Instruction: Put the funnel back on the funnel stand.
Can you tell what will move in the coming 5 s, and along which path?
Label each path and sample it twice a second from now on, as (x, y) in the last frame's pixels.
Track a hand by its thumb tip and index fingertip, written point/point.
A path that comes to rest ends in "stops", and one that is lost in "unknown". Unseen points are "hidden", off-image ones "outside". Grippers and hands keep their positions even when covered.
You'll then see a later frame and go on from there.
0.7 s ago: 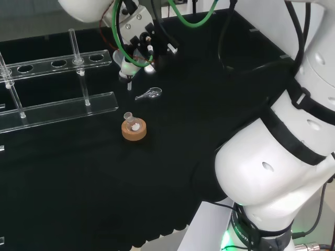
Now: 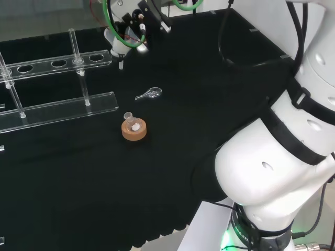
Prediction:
translucent plastic funnel: (120, 42) (109, 32) (99, 26) (94, 25) (96, 27) (97, 31) (96, 39) (95, 48) (95, 53) stops
robot hand: (117, 58)/(131, 50) (106, 48)/(120, 40) (96, 42)/(110, 33) (91, 41)/(104, 32) (93, 43)/(105, 33) (94, 47)/(106, 36) (94, 53)/(105, 43) (93, 59)/(105, 48) (91, 57)/(109, 46) (95, 49)/(121, 37) (103, 42)/(132, 33)

